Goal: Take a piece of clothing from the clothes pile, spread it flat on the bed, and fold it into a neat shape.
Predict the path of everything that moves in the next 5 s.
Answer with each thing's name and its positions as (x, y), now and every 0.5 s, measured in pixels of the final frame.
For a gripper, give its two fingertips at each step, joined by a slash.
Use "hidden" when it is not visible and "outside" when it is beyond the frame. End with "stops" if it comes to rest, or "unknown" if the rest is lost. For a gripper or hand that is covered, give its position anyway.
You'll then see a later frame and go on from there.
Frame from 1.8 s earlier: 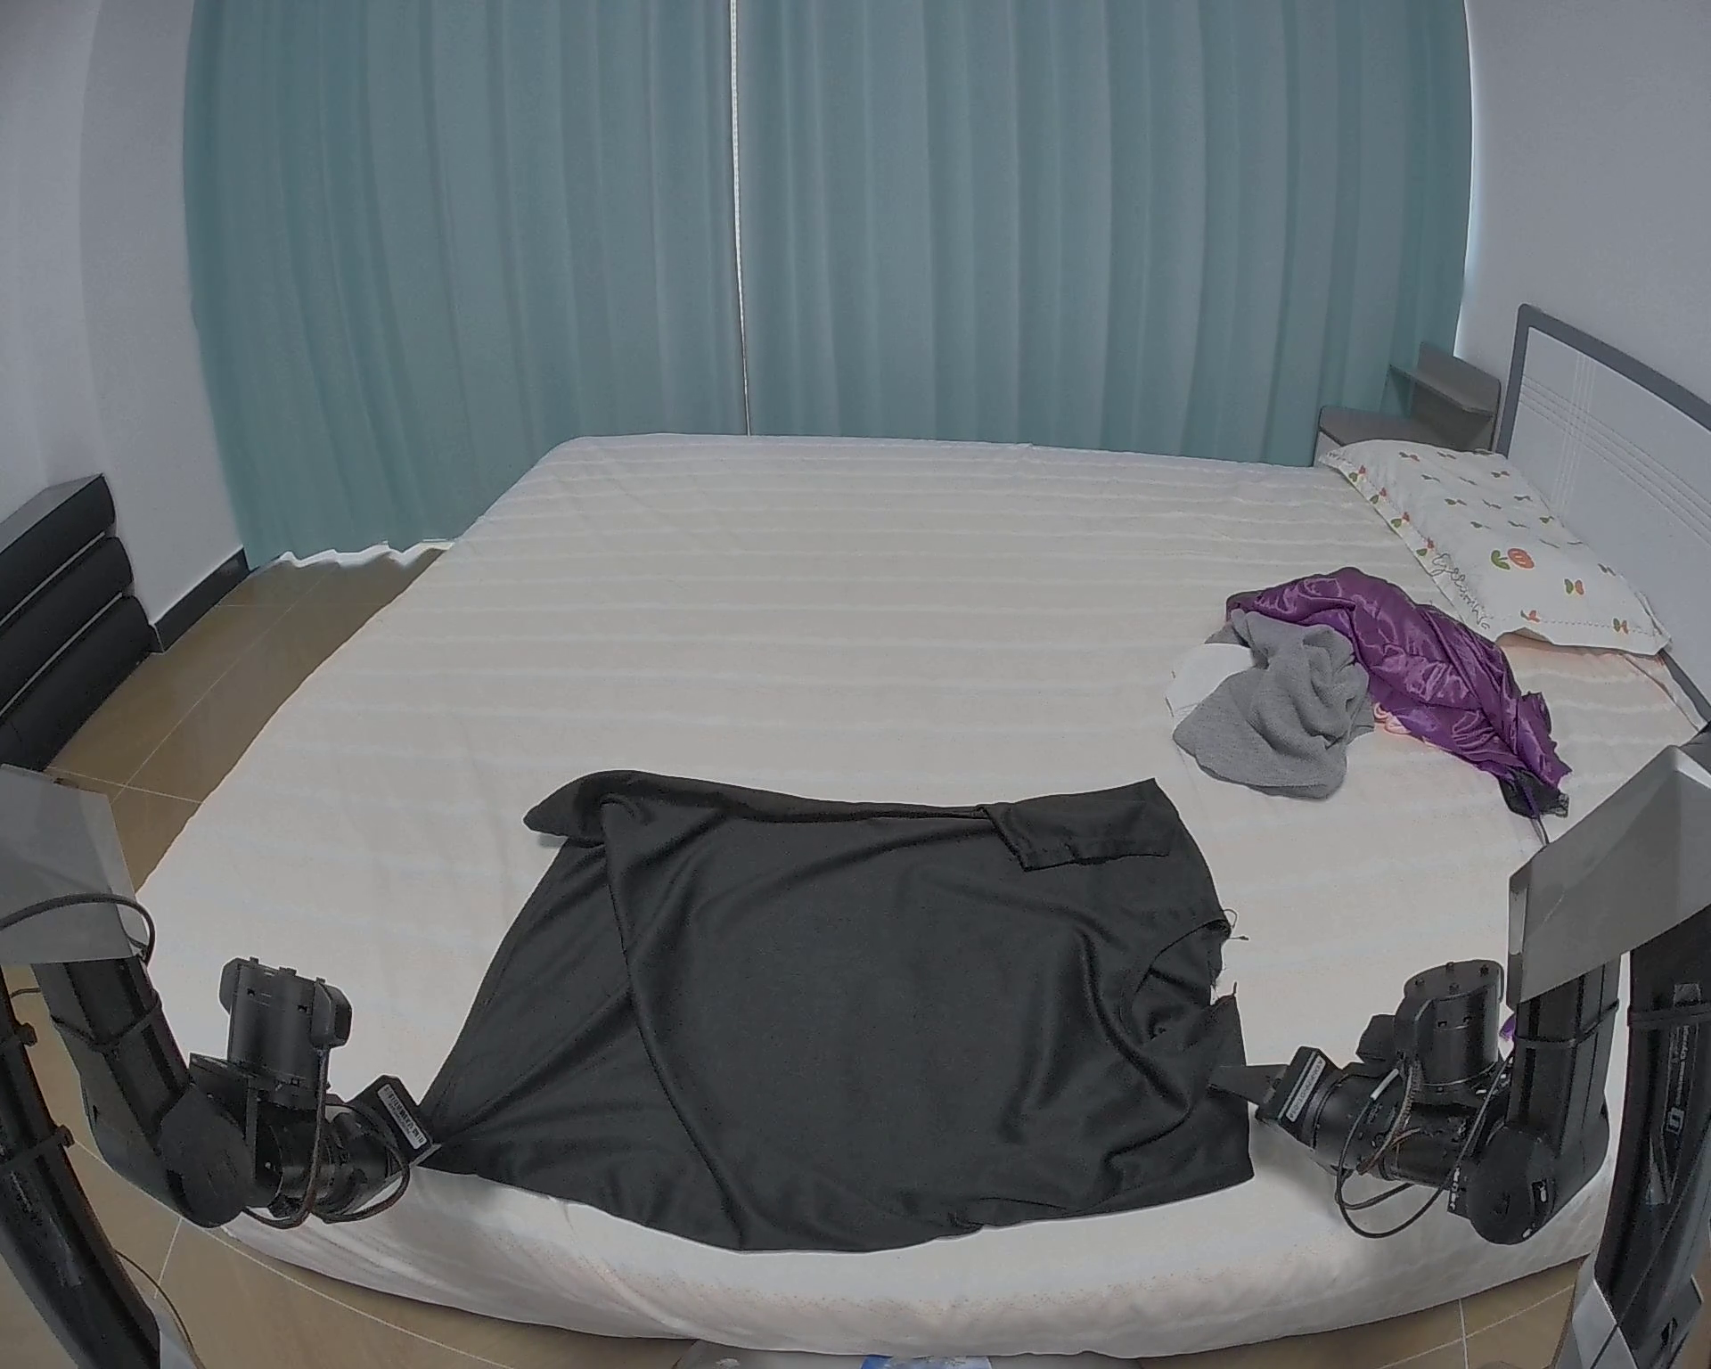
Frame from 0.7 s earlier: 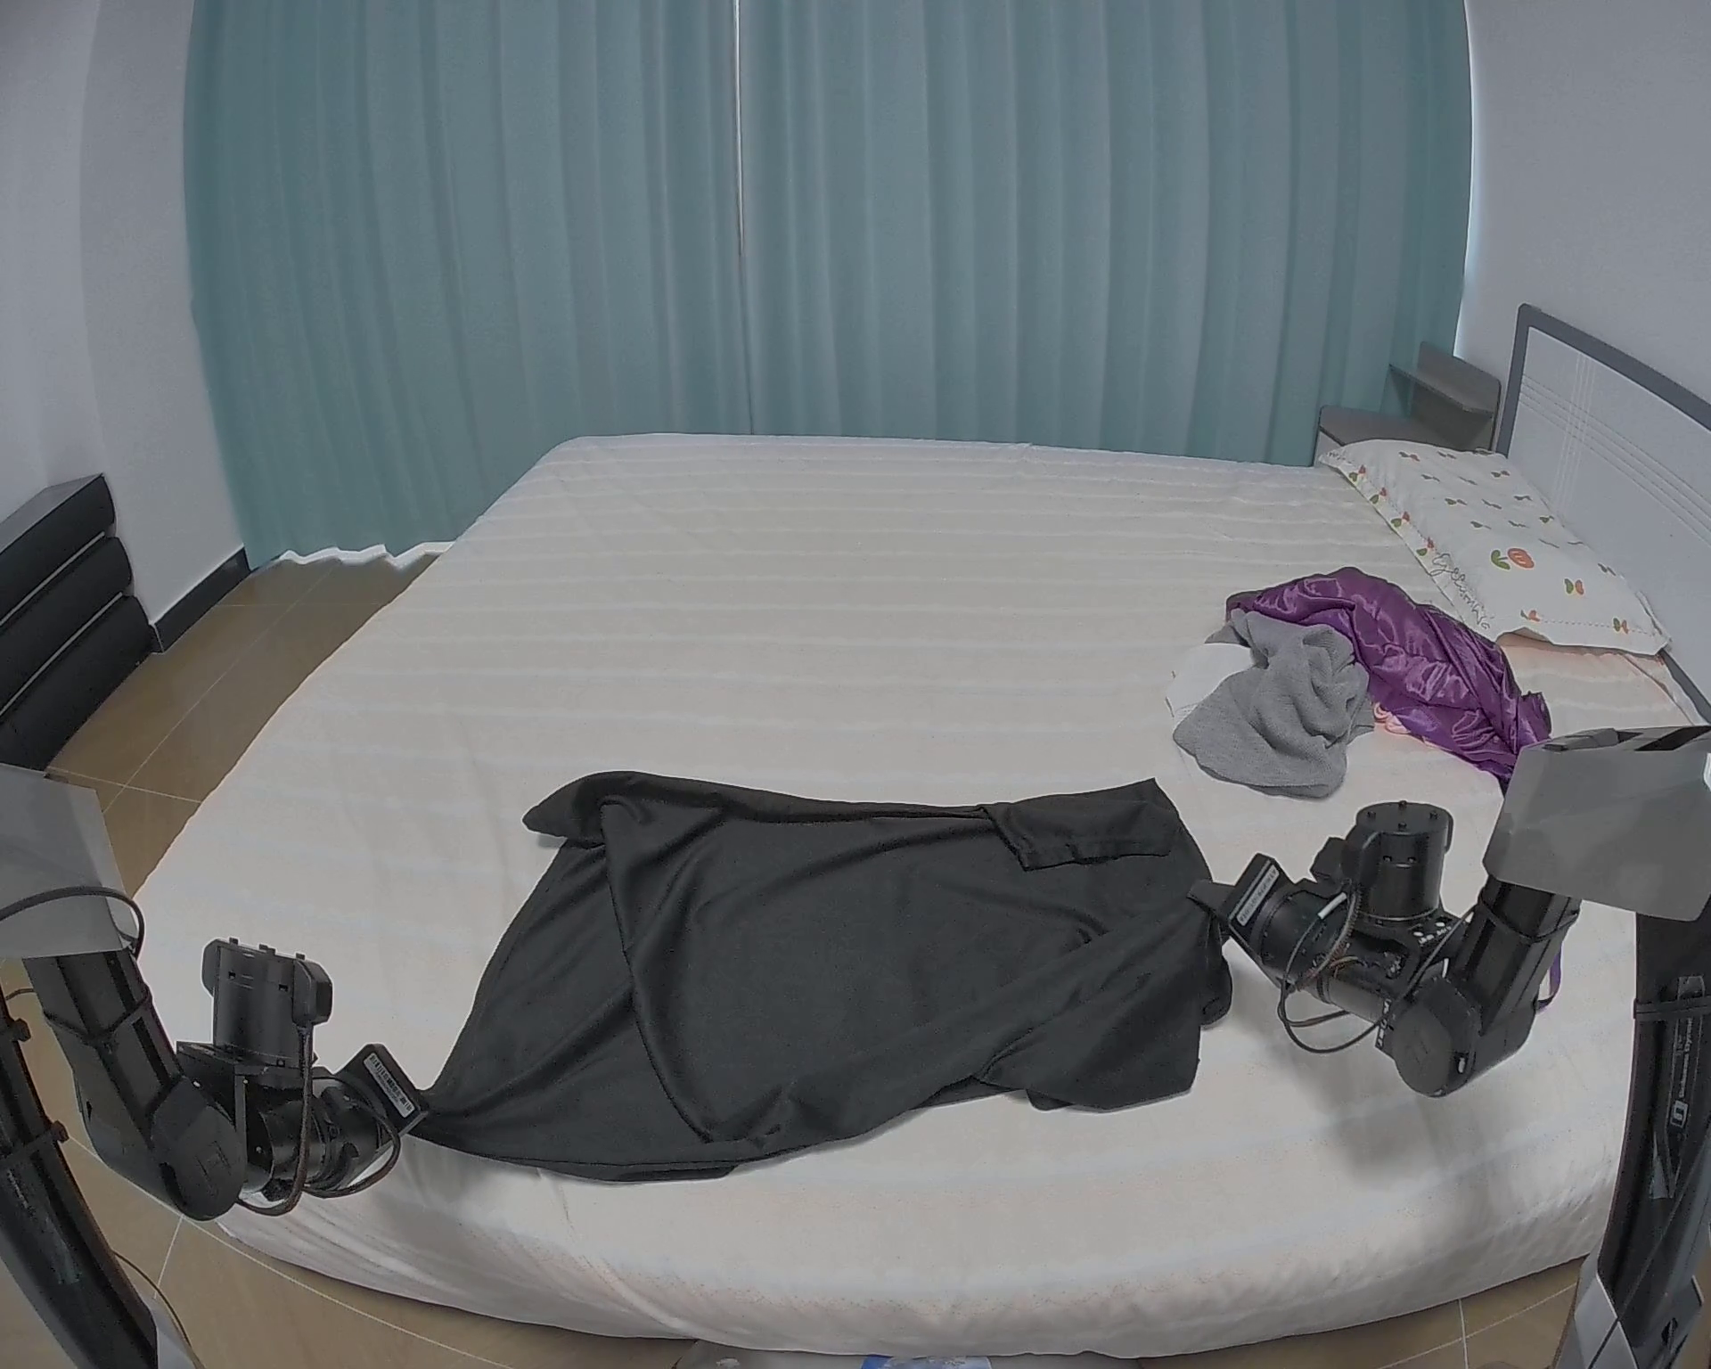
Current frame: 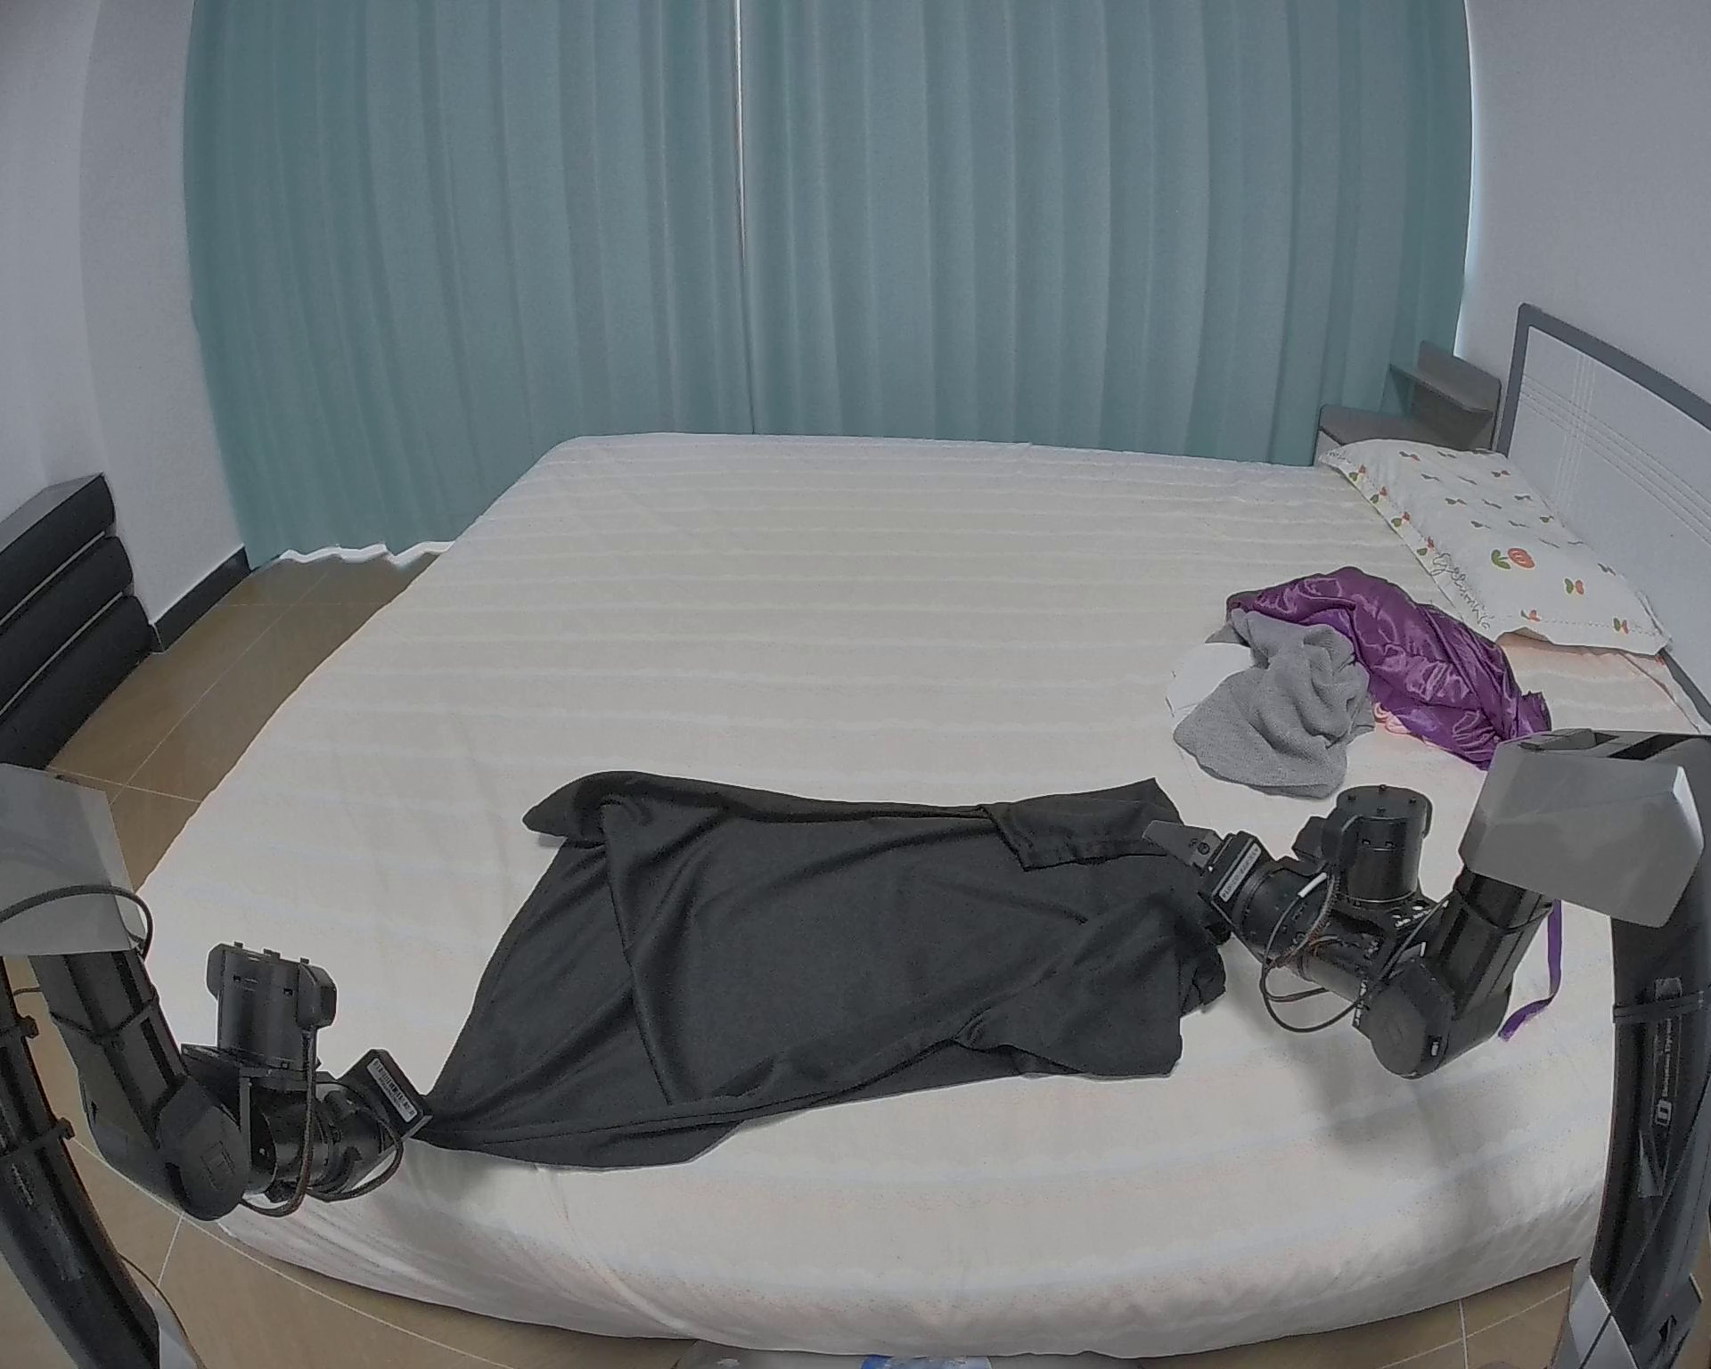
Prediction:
black T-shirt: (810, 955) (810, 955) (810, 955) (836, 969) (861, 995) (875, 1019) (879, 1041) (877, 1049) stops
robot's left gripper: (407, 1117)/(412, 1113) (408, 1121)/(412, 1116) (408, 1122)/(412, 1117) (407, 1121)/(411, 1116) (413, 1127)/(419, 1123) (415, 1150)/(420, 1146) (415, 1199)/(422, 1196) (411, 1217)/(435, 1210) (374, 1216)/(480, 1178) (382, 1198)/(483, 1151) (384, 1195)/(485, 1148)
robot's right gripper: (1152, 834)/(1211, 899) (1153, 959)/(1220, 1011) (1119, 1007)/(1168, 1039) (1198, 1043)/(1202, 1046) (1266, 1101)/(1269, 1105) (1308, 1205)/(1313, 1206) (1324, 1247)/(1329, 1247) (1275, 1230)/(1342, 1227) (1275, 1115)/(1352, 1133) (1284, 1131)/(1288, 1132) (1288, 1159)/(1314, 1170)

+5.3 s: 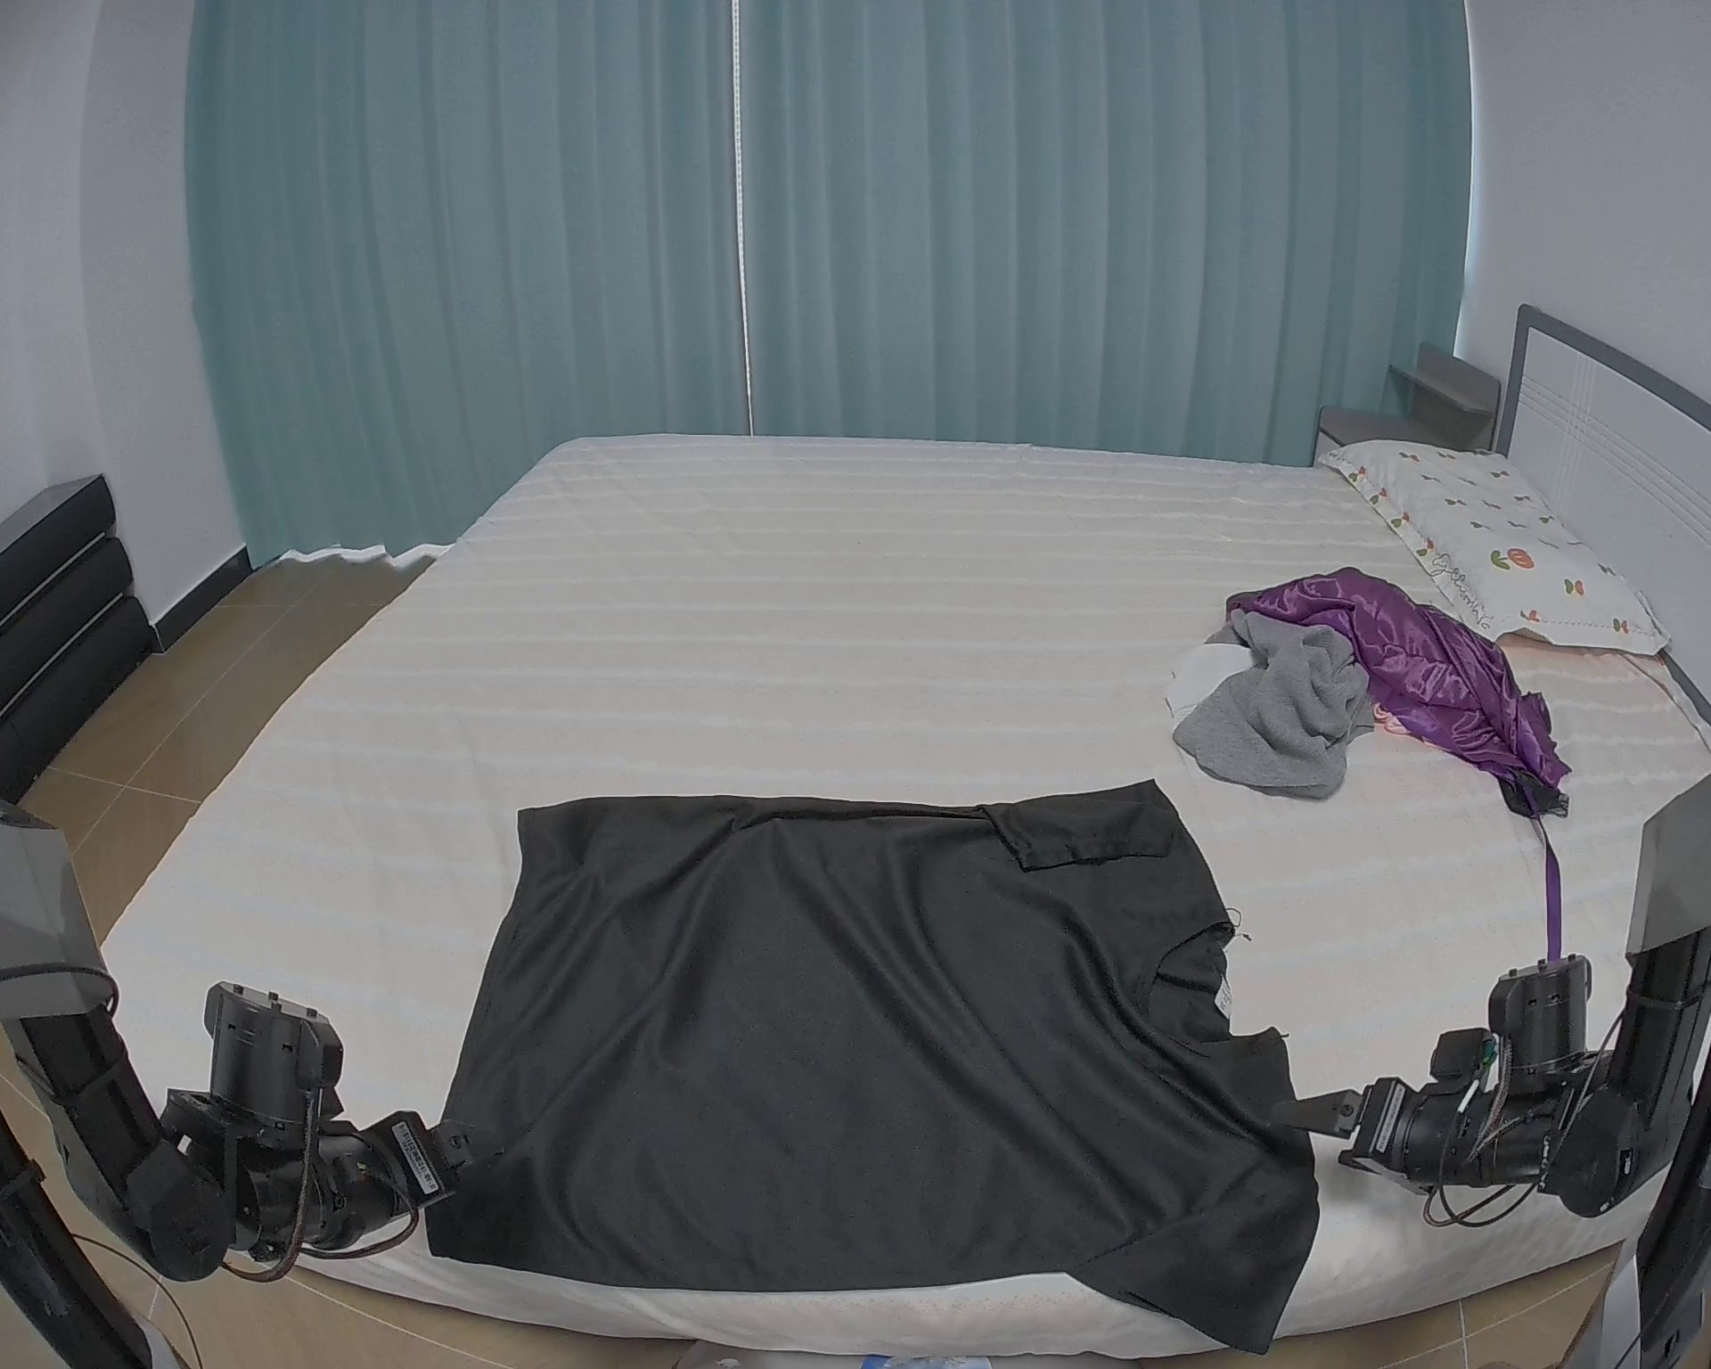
black T-shirt: (872, 1053) (876, 1056) (926, 1059) (961, 1063) (979, 1068) (967, 1071) (953, 1072) stops
robot's left gripper: (394, 1190)/(493, 1142) (406, 1186)/(495, 1123) (407, 1185)/(496, 1121) (406, 1182)/(495, 1119) (406, 1180)/(496, 1116) (410, 1181)/(500, 1118) (409, 1138)/(496, 1069) (424, 1024)/(512, 944) (489, 839)/(580, 751) (567, 846)/(651, 772) (578, 840)/(659, 774)
robot's right gripper: (1275, 1118)/(1345, 1158) (1307, 1060)/(1367, 1112) (1314, 1047)/(1374, 1100) (1313, 1050)/(1372, 1103) (1310, 1055)/(1369, 1108) (1308, 1058)/(1368, 1111) (1303, 1061)/(1364, 1113) (1296, 1063)/(1356, 1116) (1296, 1060)/(1356, 1113) (1288, 1064)/(1347, 1117) (1278, 1070)/(1339, 1121)

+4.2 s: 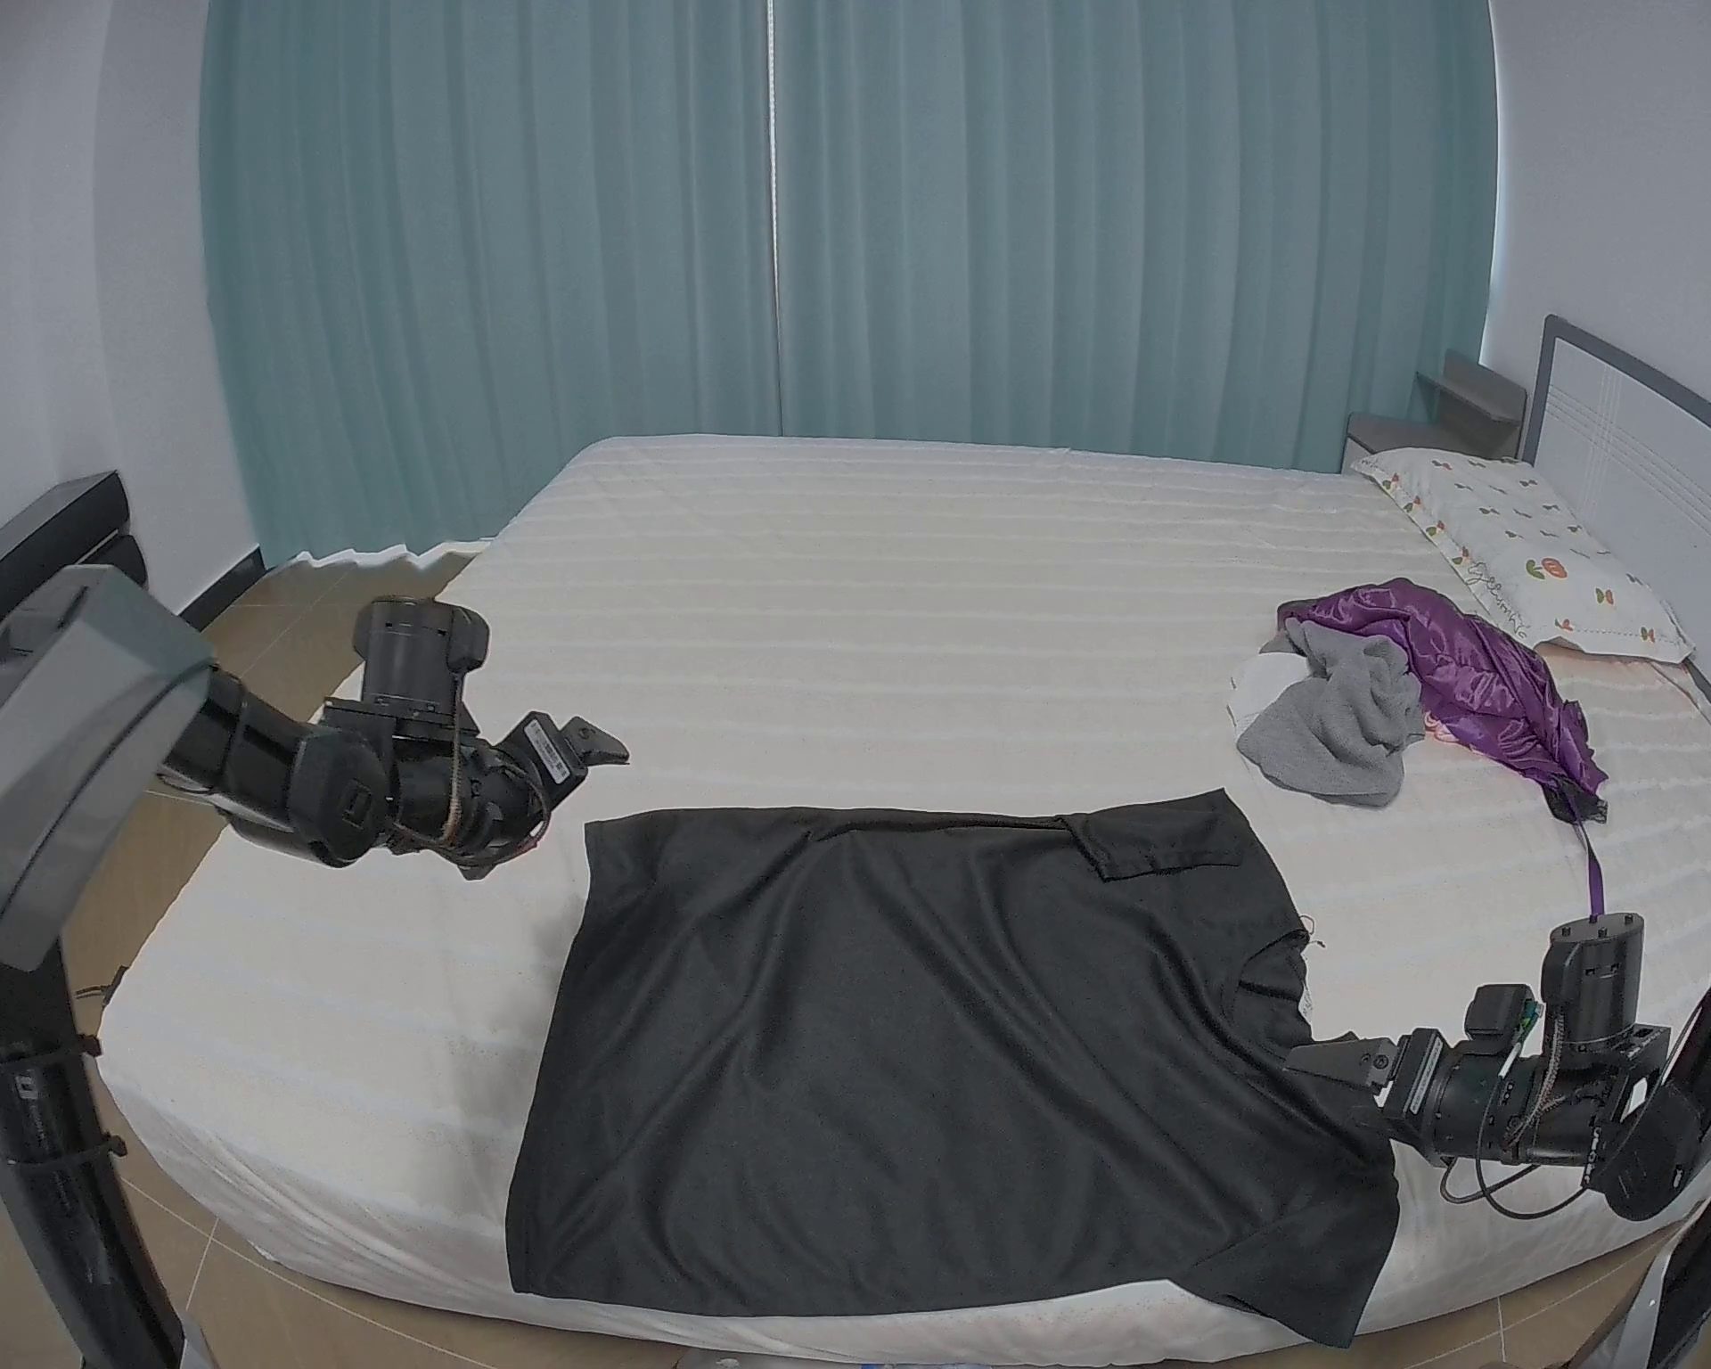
robot's left gripper: (531, 836)/(619, 754) (575, 846)/(657, 775) (577, 840)/(657, 774) (609, 814)/(619, 805) (596, 782)/(600, 777) (592, 788)/(595, 783) stops
robot's right gripper: (1293, 1061)/(1352, 1114) (1286, 1065)/(1346, 1118) (1277, 1070)/(1338, 1121) (1262, 1034)/(1324, 1088) (1199, 850)/(1267, 926) (1124, 830)/(1195, 909) (1110, 785)/(1176, 861) (1135, 669)/(1191, 741) (1206, 695)/(1263, 759) (1232, 758)/(1286, 822) (1221, 788)/(1259, 830)

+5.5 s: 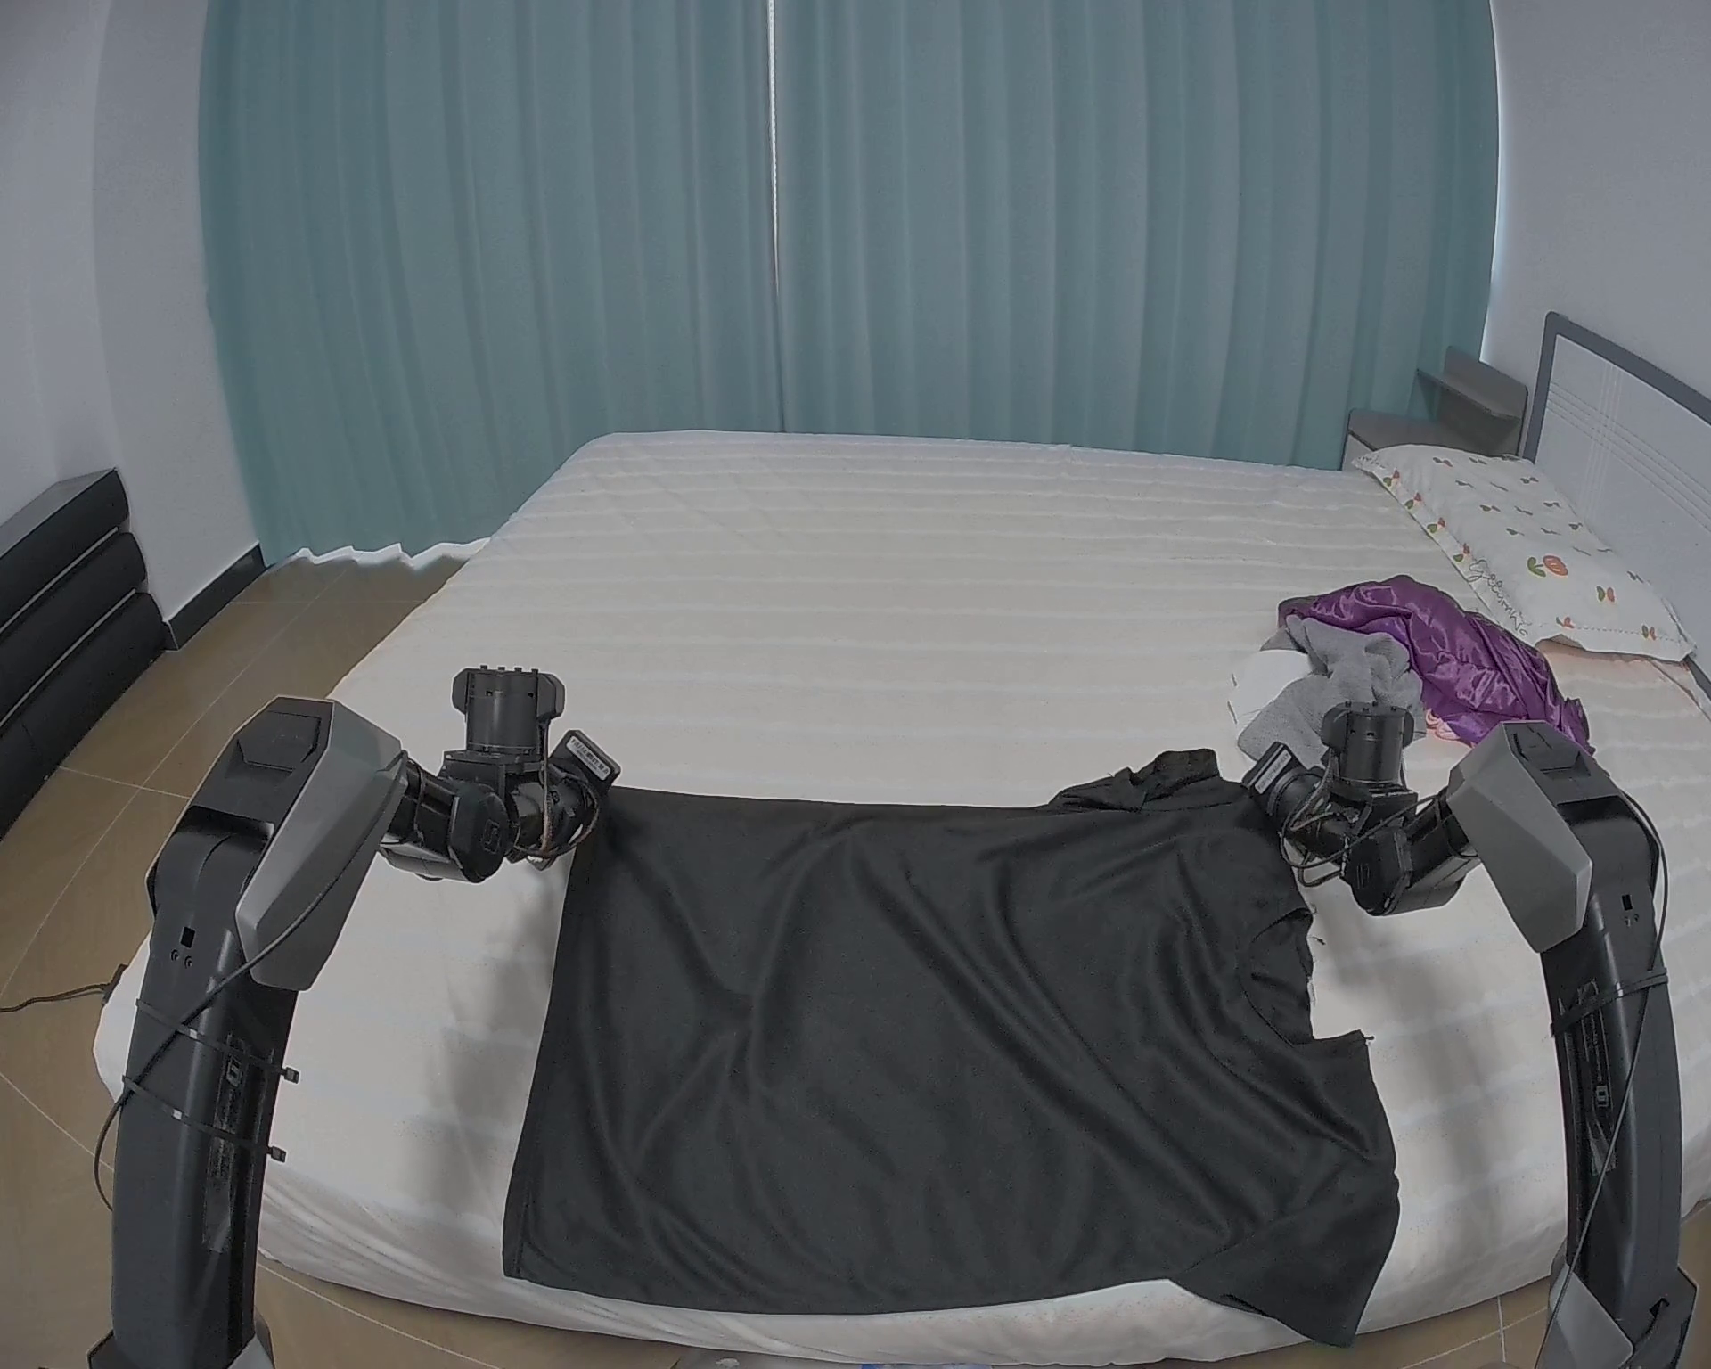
black T-shirt: (946, 1059) (952, 1020) (956, 990) (953, 1003) (952, 1014) (952, 1016) (952, 1016) (952, 1016) (952, 1016) (952, 1009) (952, 972)
robot's left gripper: (591, 790)/(594, 786) (579, 737)/(582, 733) (552, 719)/(555, 715) (568, 736)/(571, 731) (559, 782)/(607, 714) (541, 800)/(596, 719) (518, 834)/(577, 744) (454, 1007)/(523, 906) (439, 1068)/(510, 965) stops
robot's right gripper: (1253, 782)/(1256, 786) (1280, 709)/(1283, 713) (1270, 665)/(1273, 668) (1247, 710)/(1250, 713) (1218, 723)/(1265, 762) (1245, 731)/(1307, 787) (1283, 818)/(1344, 883) (1315, 968)/(1377, 1031) (1310, 1008)/(1364, 1077) stops

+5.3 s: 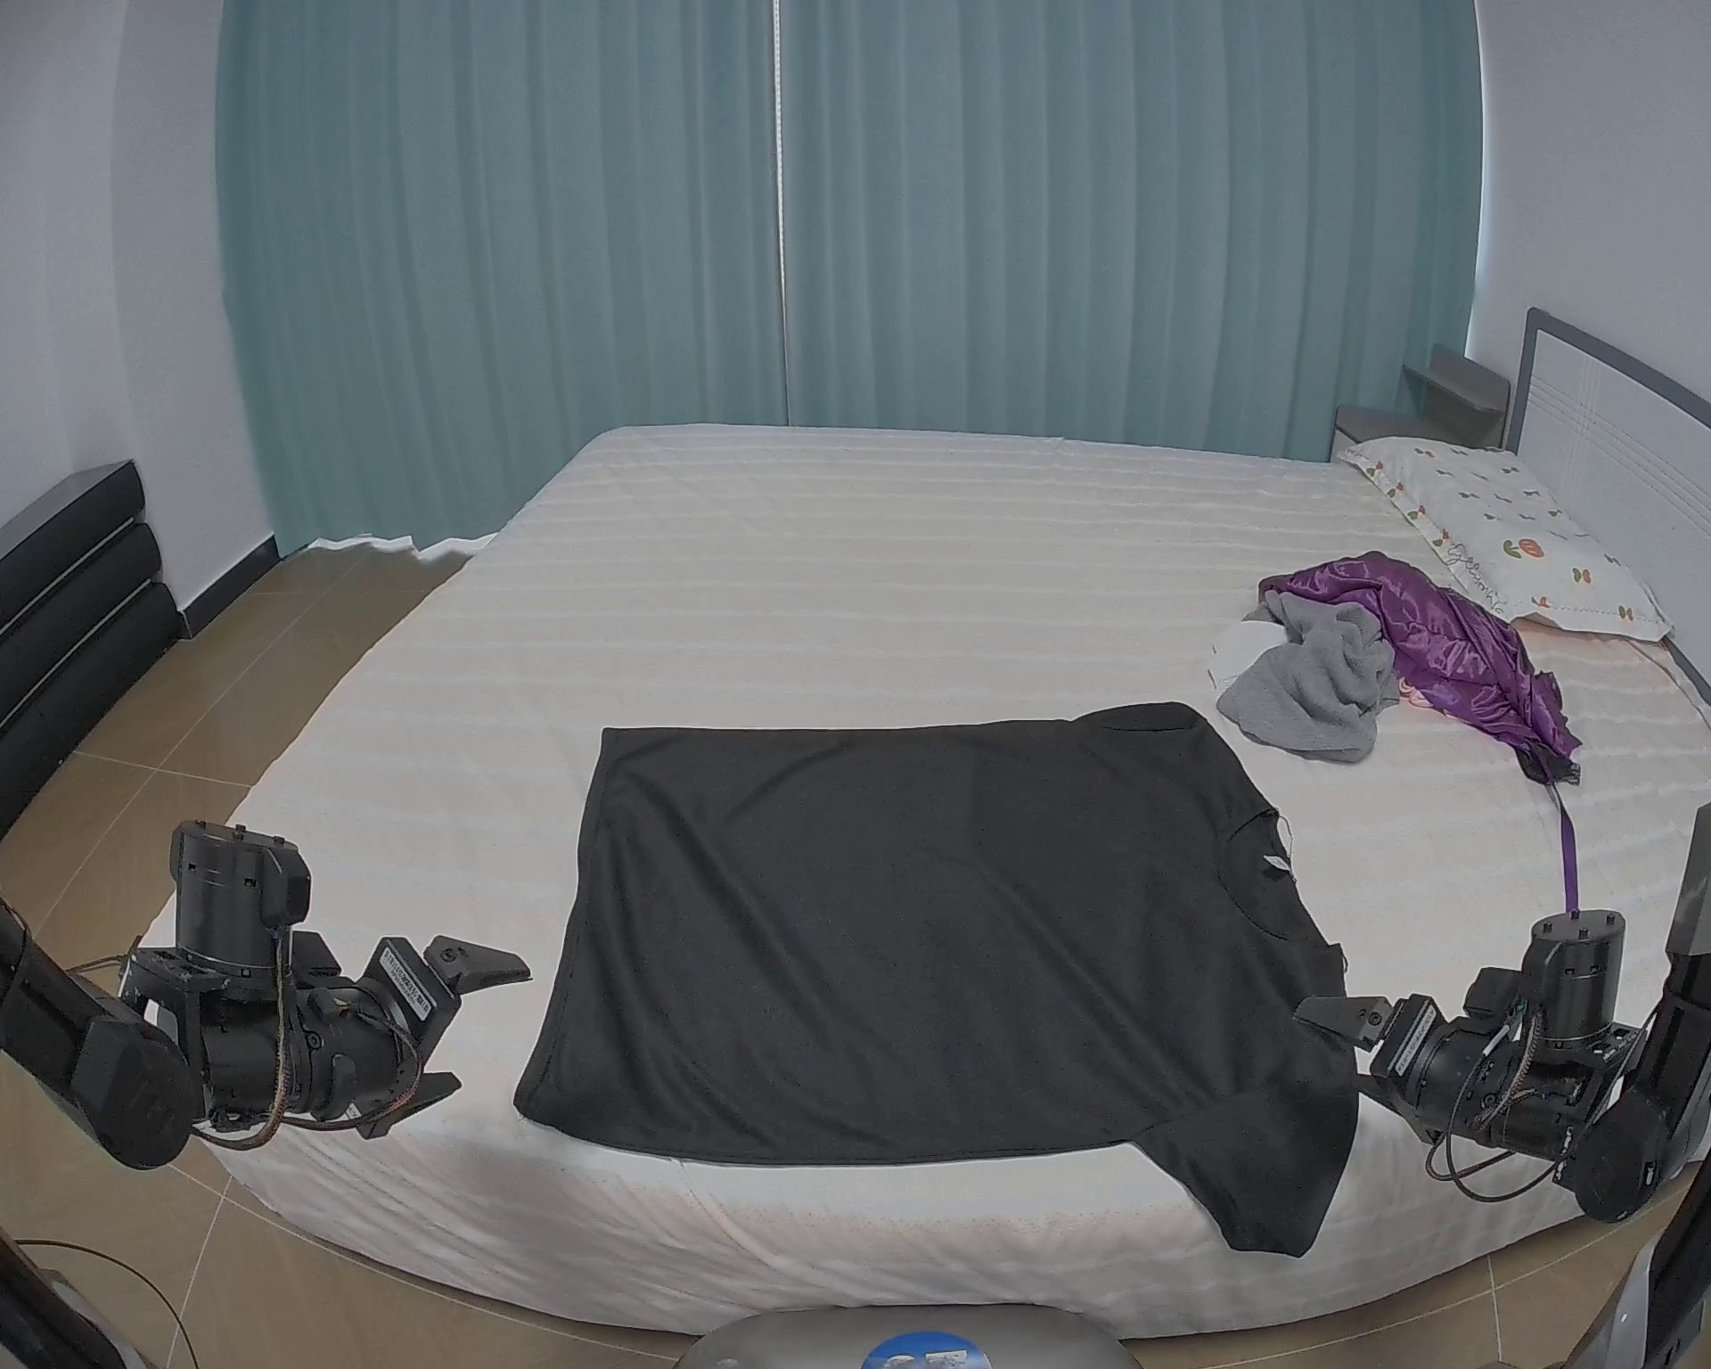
black T-shirt: (952, 949) (933, 949) (914, 949) (897, 951) (893, 957) stops
robot's left gripper: (454, 1075)/(521, 969) (460, 1075)/(525, 967) (474, 1080)/(536, 967) (458, 1095)/(529, 992) (442, 1099)/(516, 1010) (442, 1121)/(513, 1037) (422, 1128)/(502, 1054) (455, 1102)/(467, 1092) (432, 1115)/(437, 1112) (417, 1121)/(423, 1118) (418, 1118)/(423, 1115)
robot's right gripper: (1304, 1012)/(1360, 1080) (1303, 1012)/(1359, 1081) (1302, 1013)/(1359, 1082) (1302, 1016)/(1358, 1084) (1301, 1017)/(1358, 1086) (1301, 1020)/(1358, 1088) (1302, 1020)/(1359, 1089) (1302, 1021)/(1359, 1090) (1303, 1021)/(1360, 1089) (1299, 1037)/(1358, 1104) (1277, 1042)/(1338, 1103)

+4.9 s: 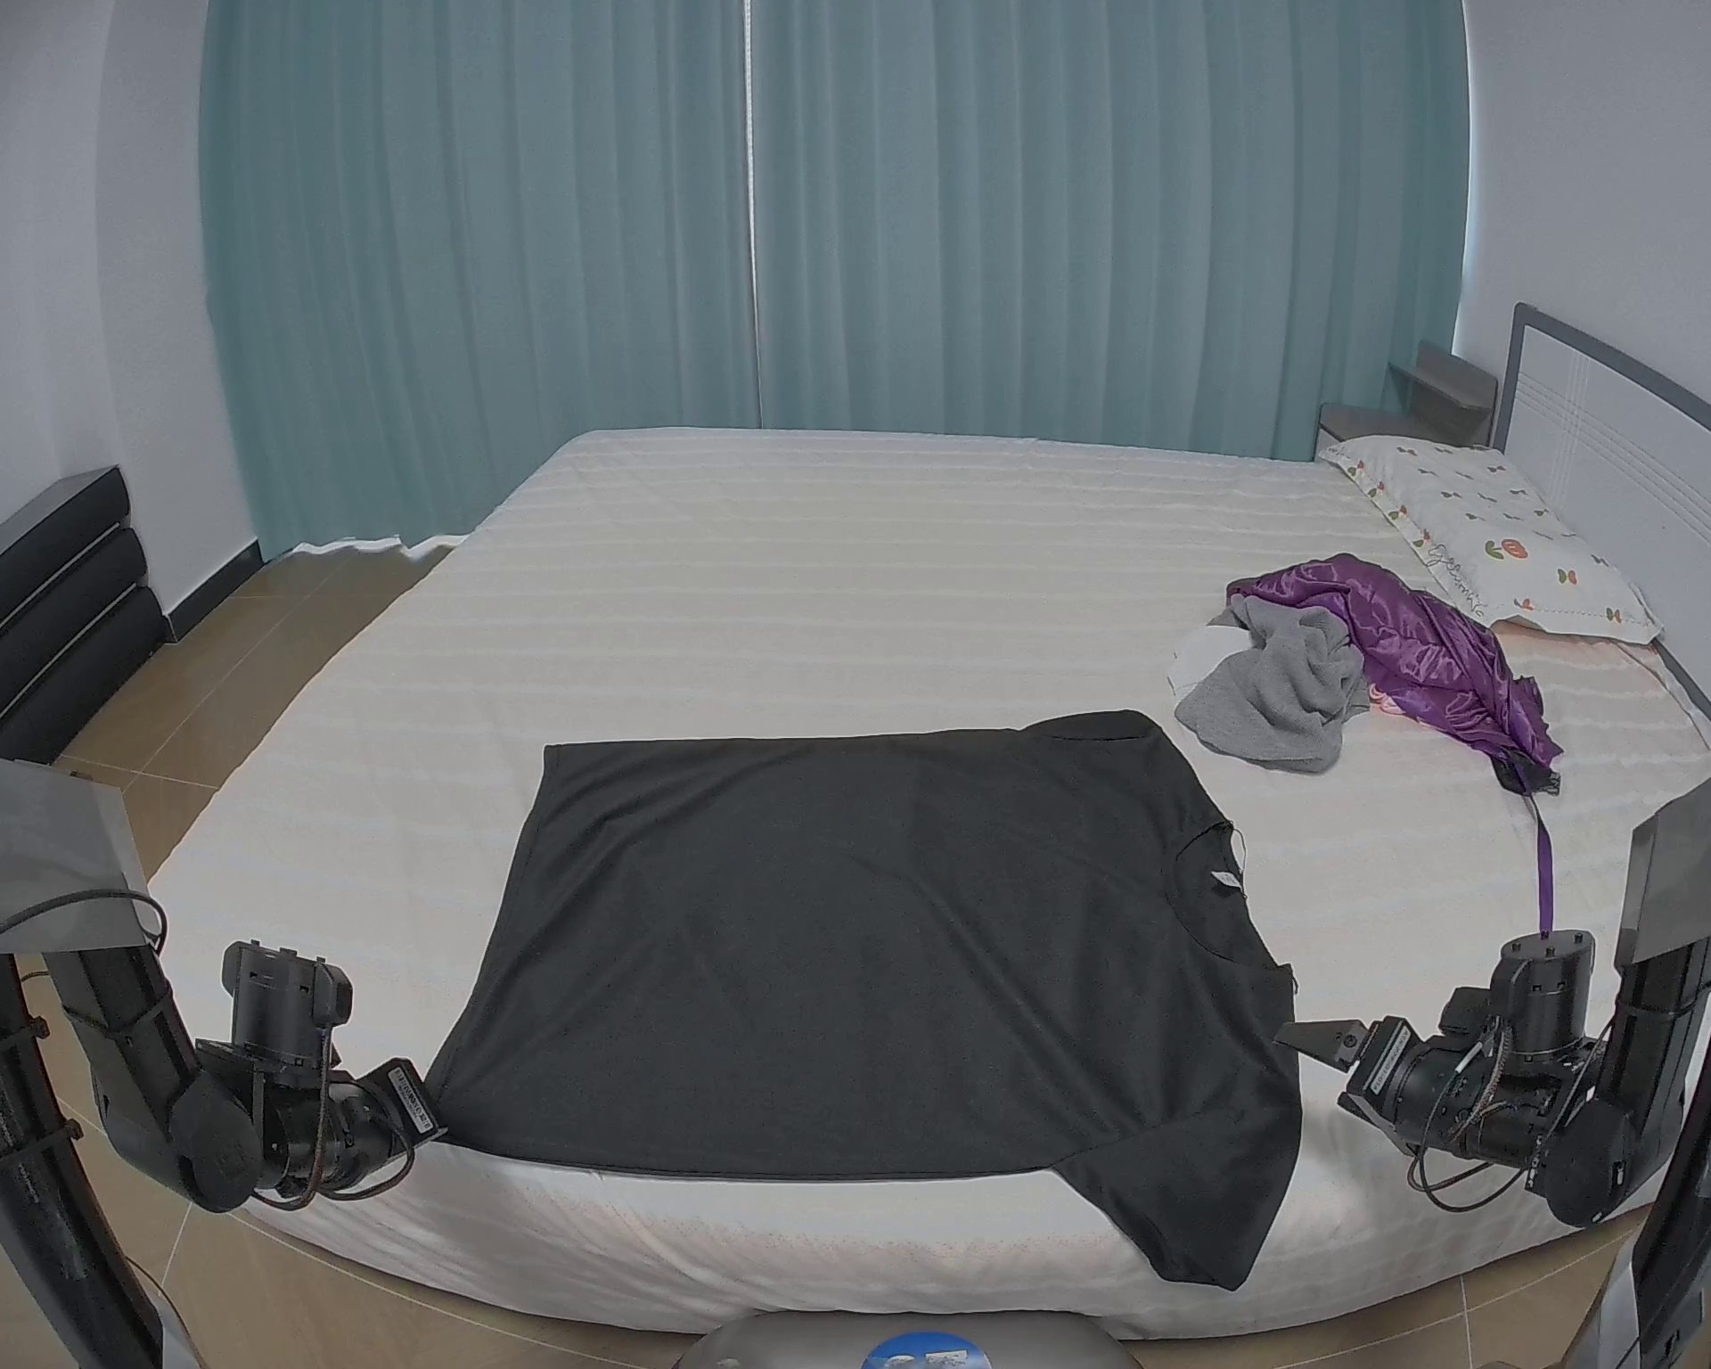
robot's right gripper: (1285, 1036)/(1345, 1098) (1260, 1049)/(1310, 1097) (1301, 1037)/(1304, 1041) (1283, 987)/(1286, 990) (1255, 952)/(1271, 962) (1241, 955)/(1303, 1004) (1228, 1047)/(1288, 1090) (1197, 1063)/(1263, 1100) (1248, 1096)/(1252, 1098) (1287, 1122)/(1291, 1123) (1314, 1154)/(1318, 1155)

